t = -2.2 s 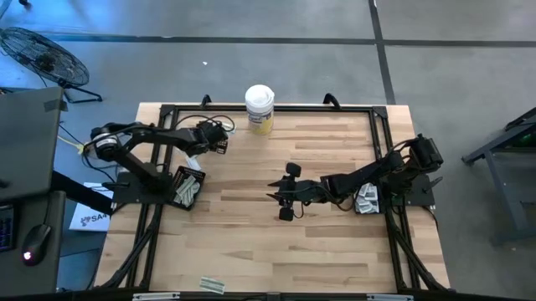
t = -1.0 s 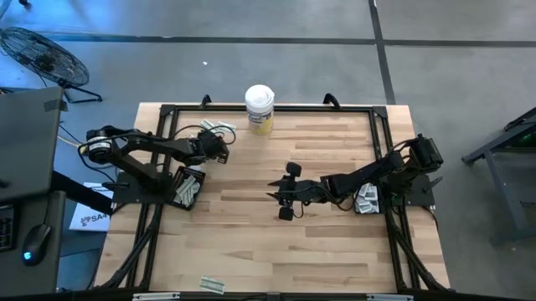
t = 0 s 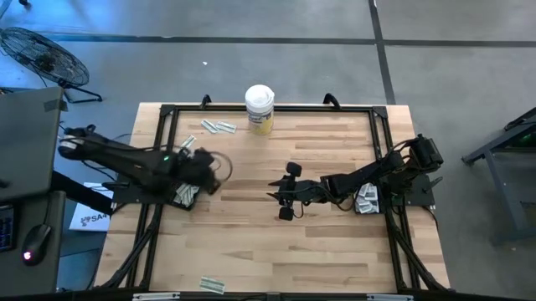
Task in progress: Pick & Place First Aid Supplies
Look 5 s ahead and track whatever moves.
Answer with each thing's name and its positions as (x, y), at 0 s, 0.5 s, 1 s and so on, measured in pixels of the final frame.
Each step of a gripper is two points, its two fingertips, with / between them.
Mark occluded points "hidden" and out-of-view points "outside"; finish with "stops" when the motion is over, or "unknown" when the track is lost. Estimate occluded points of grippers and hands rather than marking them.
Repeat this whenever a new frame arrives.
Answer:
robot's left gripper: (211, 166)/(211, 166) (192, 185)/(192, 185) (189, 170)/(189, 170) (188, 152)/(193, 154) (213, 137)/(217, 139) (211, 131)/(216, 133) (211, 131)/(215, 133) (213, 133)/(213, 133) (211, 148)/(211, 148) (200, 189)/(200, 189) (188, 182)/(188, 182)

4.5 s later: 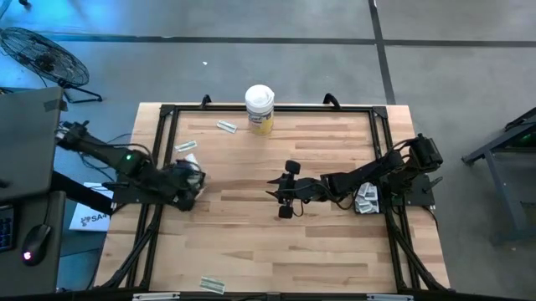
robot's left gripper: (200, 189)/(200, 189) (188, 182)/(188, 182) (187, 182)/(187, 182) (189, 180)/(191, 182) (197, 163)/(203, 170) (213, 129)/(221, 134) (226, 124)/(233, 128) (229, 128)/(236, 132) (230, 127)/(236, 130) (229, 126)/(230, 126) (225, 132)/(225, 132)

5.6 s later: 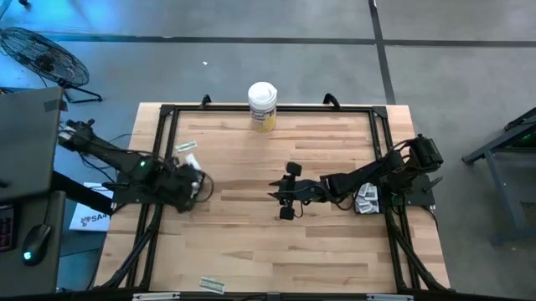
green-striped bandage packet: (195, 187) (190, 193) (188, 193) stops
robot's left gripper: (193, 184)/(193, 184) (186, 187)/(188, 190) (191, 183)/(194, 191) (188, 147)/(196, 151) (194, 140)/(201, 141) (186, 141)/(192, 141) (188, 139)/(194, 140) (192, 137)/(198, 137) (196, 139)/(198, 139) (203, 145)/(203, 145) (211, 150)/(211, 150)
robot's right gripper: (268, 193)/(269, 185) (267, 193)/(269, 185) (266, 192)/(267, 185) (265, 192)/(267, 184) (265, 186)/(266, 178) (265, 170)/(267, 163) (264, 172)/(266, 165) (258, 184)/(259, 177) (258, 185)/(259, 178) (258, 190)/(259, 183) (259, 195)/(259, 187)

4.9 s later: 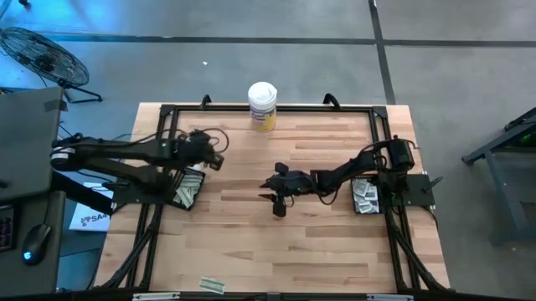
green-striped bandage packet: (212, 285) (212, 285) (212, 285) (212, 285) (212, 285) (212, 285) (212, 285) (212, 285) (208, 262) (201, 224) (194, 186)
robot's left gripper: (211, 145)/(212, 145) (195, 170)/(195, 170) (193, 179)/(193, 180) (203, 192)/(206, 196) (208, 244)/(207, 248) (218, 269)/(216, 273) (227, 278)/(222, 286) (229, 281)/(226, 285) (227, 274)/(226, 274) (222, 227)/(222, 227) (198, 174)/(198, 174)

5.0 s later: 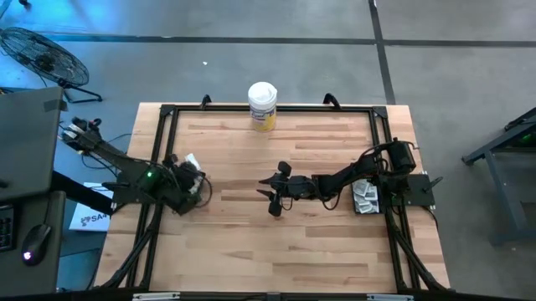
robot's left gripper: (198, 174)/(198, 174) (190, 174)/(191, 175) (194, 172)/(197, 177) (211, 176)/(213, 181) (210, 186)/(212, 191) (213, 180)/(215, 186) (222, 179)/(224, 184) (216, 171)/(218, 177) (212, 168)/(213, 174) stops
robot's right gripper: (257, 190)/(258, 183) (257, 190)/(259, 183) (259, 192)/(261, 185) (275, 194)/(277, 186) (281, 184)/(283, 176) (286, 179)/(289, 171) (287, 200)/(286, 191) (287, 196)/(288, 187) (309, 185)/(311, 177) (325, 186)/(325, 177) (324, 186)/(325, 178)

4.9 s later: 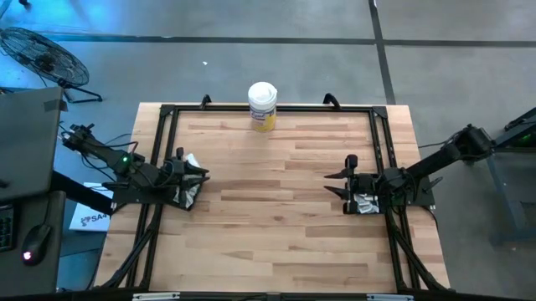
small white packet: (193, 162) (193, 162) (193, 162) (193, 162) (193, 162) (193, 162) (193, 162) (193, 162) (193, 162) (193, 162) (198, 152)
robot's left gripper: (210, 171)/(211, 177) (210, 167)/(211, 173) (212, 161)/(214, 167) (208, 147)/(212, 150) (195, 157)/(199, 159) (190, 160)/(195, 162) (187, 157)/(192, 158) (189, 158)/(194, 159) (185, 155)/(190, 156) (186, 156)/(191, 156) (200, 138)/(204, 138)

